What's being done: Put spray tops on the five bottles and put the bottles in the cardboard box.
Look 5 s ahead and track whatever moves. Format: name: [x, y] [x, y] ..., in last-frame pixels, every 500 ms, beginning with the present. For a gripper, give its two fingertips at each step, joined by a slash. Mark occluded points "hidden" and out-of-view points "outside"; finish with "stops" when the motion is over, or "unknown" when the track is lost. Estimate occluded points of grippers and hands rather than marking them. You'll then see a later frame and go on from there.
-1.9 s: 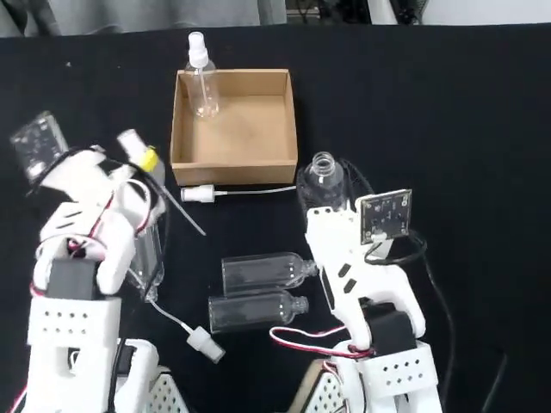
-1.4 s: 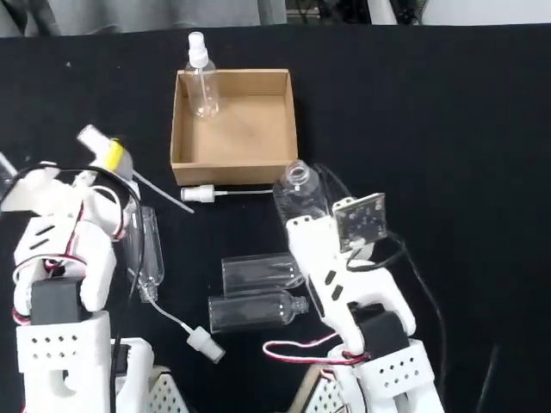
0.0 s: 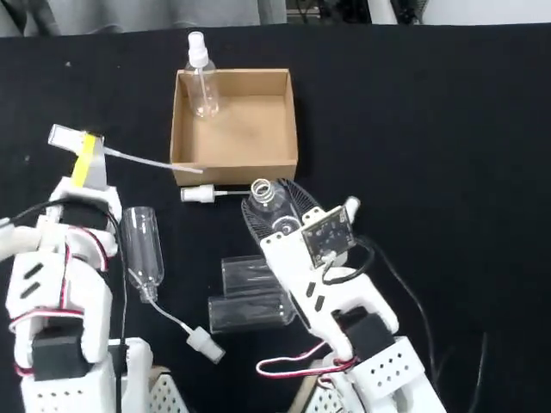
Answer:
clear plastic bottle: [275, 208] [270, 212] [261, 218] stops
white spray top: [108, 150] [97, 151] [96, 153] [120, 155] [138, 164] [151, 173] [158, 172] [178, 177] [205, 187] [221, 193] [235, 201]
left gripper: [94, 134]/[87, 150] [80, 136]/[77, 150] [78, 139]/[76, 152] [104, 140]/[100, 153] [125, 148]/[118, 161] [139, 156]/[129, 170] [147, 155]/[134, 168] [170, 161]/[156, 172] [201, 173]/[185, 182] [224, 183]/[206, 190] [238, 184]/[210, 193]
right gripper: [244, 199]/[279, 179] [238, 206]/[272, 183] [229, 215]/[261, 187] stops

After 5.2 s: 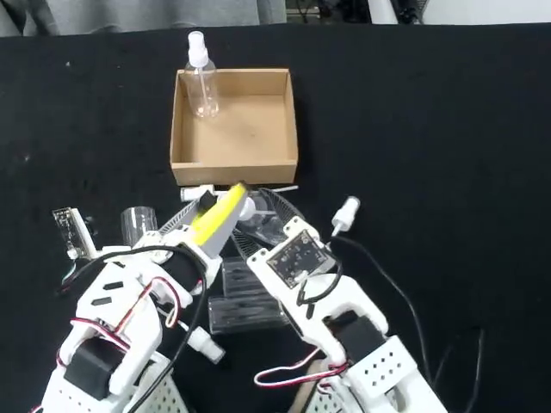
clear plastic bottle: [260, 219] [260, 219] [260, 220] [259, 219] [258, 215] [254, 208] stops
white spray top: [242, 205] [244, 206] [246, 206] [248, 206] [251, 205] [255, 209] [256, 212] stops
left gripper: [244, 183]/[208, 193] [230, 176]/[193, 188] [206, 164]/[169, 185] [206, 167]/[169, 187] [228, 183]/[193, 195] [234, 188]/[198, 196] [218, 181]/[184, 192] [203, 174]/[166, 189] [195, 174]/[158, 190] [194, 173]/[157, 190] [178, 173]/[152, 185]

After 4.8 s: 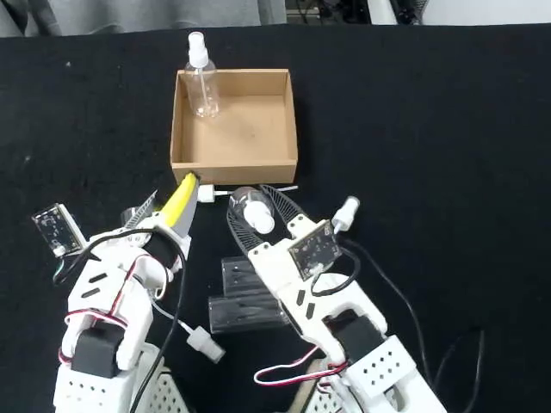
clear plastic bottle: [251, 206] [251, 206] [251, 206] [263, 205] [274, 204] [278, 192] [276, 175] [261, 155] [245, 136] [230, 118] [217, 109]
white spray top: [257, 214] [257, 214] [257, 214] [266, 211] [275, 207] [281, 199] [278, 179] [260, 150] [244, 124] [229, 100] [216, 87]
left gripper: [194, 173]/[158, 190] [154, 173]/[144, 176] [123, 188]/[114, 192] [124, 191]/[116, 196] [126, 195]/[118, 200] [120, 195]/[112, 200] stops
right gripper: [228, 209]/[260, 185] [228, 209]/[260, 185] [228, 209]/[260, 185] [238, 206]/[272, 183] [248, 202]/[284, 182] [252, 191]/[289, 167] [247, 174]/[285, 147] [233, 150]/[271, 125] [219, 130]/[257, 111] [205, 113]/[243, 98] [195, 105]/[231, 91]

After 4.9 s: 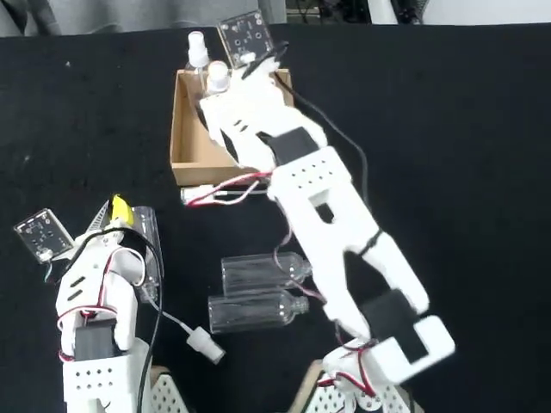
clear plastic bottle: [219, 109] [213, 110] [207, 110] [200, 109] [191, 112] [194, 115] [197, 118] hidden hidden hidden hidden
white spray top: [218, 87] [210, 86] [202, 85] [195, 84] [184, 86] [189, 89] [193, 92] hidden hidden hidden hidden
right gripper: [196, 105]/[232, 91] [191, 103]/[226, 91] [186, 102]/[220, 91] [178, 100]/[213, 90] [170, 102]/[205, 93] [172, 105]/[210, 95] [174, 107]/[214, 98] [177, 112]/[218, 104] [180, 118]/[221, 111] [183, 124]/[224, 119] [184, 133]/[225, 129]

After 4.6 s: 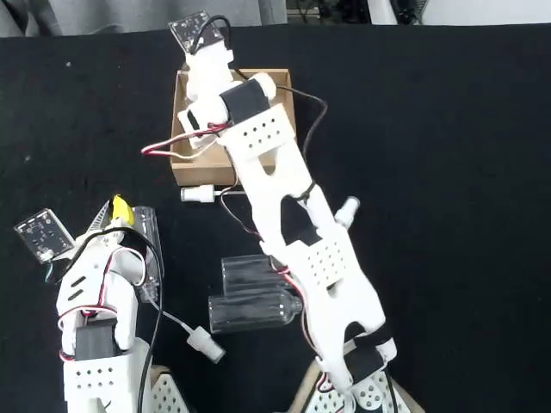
clear plastic bottle: [267, 273] [267, 273] [267, 273] [267, 273] [267, 273] [266, 274] [264, 277] [263, 280] stops
clear plastic bottle: [256, 311] [256, 311] [256, 311] [256, 311] [256, 311] [255, 313] [255, 318] [254, 323] [253, 328] [252, 334] [250, 339]
right gripper: [183, 125]/[225, 120] [184, 136]/[226, 131] [184, 147]/[227, 142] [189, 165]/[232, 159] [201, 194]/[243, 188] [213, 224]/[251, 212] [224, 251]/[253, 229] [235, 279]/[255, 246] [243, 296]/[258, 257] [248, 298]/[261, 260] [253, 300]/[265, 262]

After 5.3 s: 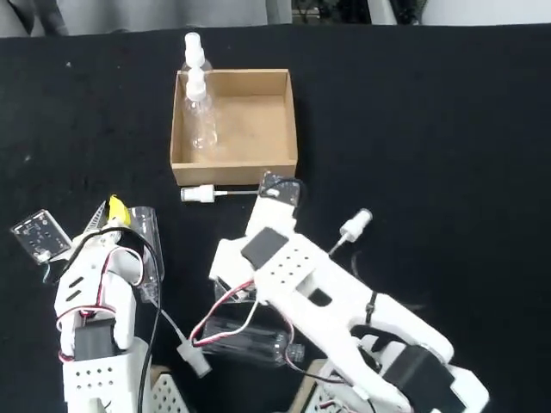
clear plastic bottle: [260, 283] [249, 279] [238, 275] [241, 268] [262, 265] [275, 271] [295, 269] [306, 272] stops
white spray top: [342, 239] [340, 236] [338, 233] [342, 226] [351, 219] stops
right gripper: [257, 301]/[267, 264] [257, 291]/[254, 258] [257, 281]/[242, 252] [266, 267]/[241, 245] [284, 256]/[254, 242] [293, 254]/[259, 253] [305, 247]/[272, 257] [312, 248]/[283, 264] stops

